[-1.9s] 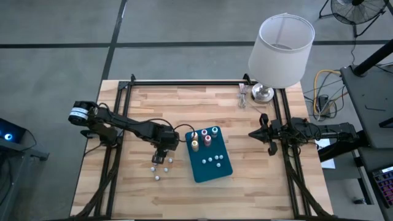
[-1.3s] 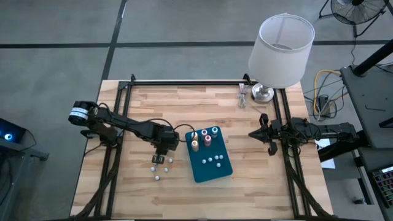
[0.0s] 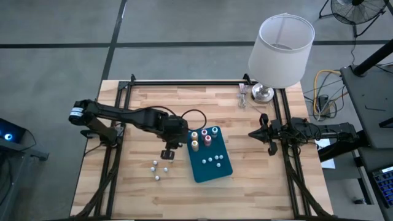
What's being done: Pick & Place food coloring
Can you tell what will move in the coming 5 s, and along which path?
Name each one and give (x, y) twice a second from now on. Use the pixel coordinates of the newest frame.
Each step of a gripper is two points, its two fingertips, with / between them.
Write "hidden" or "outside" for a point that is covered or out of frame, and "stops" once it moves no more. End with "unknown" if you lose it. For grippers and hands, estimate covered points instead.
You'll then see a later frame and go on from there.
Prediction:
robot's left gripper: (182, 143)/(182, 145) (193, 148)/(193, 150) (198, 156)/(196, 158) (202, 157)/(201, 159) (199, 157)/(199, 159) (197, 162)/(195, 163) (202, 158)/(201, 160) stops

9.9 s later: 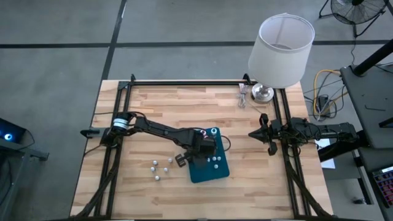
robot's left gripper: (201, 156)/(197, 158) (200, 154)/(196, 156) (187, 151)/(185, 155) (179, 152)/(177, 156) (170, 159)/(168, 163) (174, 159)/(172, 163) stops

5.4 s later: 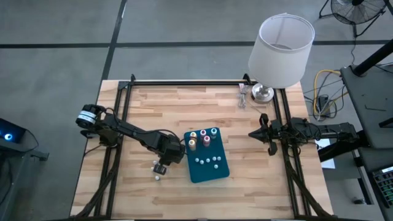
robot's left gripper: (174, 160)/(173, 162) (175, 159)/(174, 161) (183, 159)/(182, 161) (194, 160)/(193, 162) (199, 163)/(198, 165) (199, 164)/(197, 165) (203, 166)/(202, 168) (211, 164)/(209, 166) stops

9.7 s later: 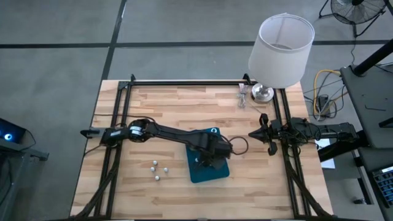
robot's left gripper: (212, 158)/(210, 161) (206, 155)/(203, 158) (196, 153)/(193, 156) (182, 156)/(180, 159) (172, 155)/(170, 158) (171, 153)/(167, 160) (163, 153)/(158, 161) (161, 155)/(156, 163) (161, 157)/(157, 165) stops

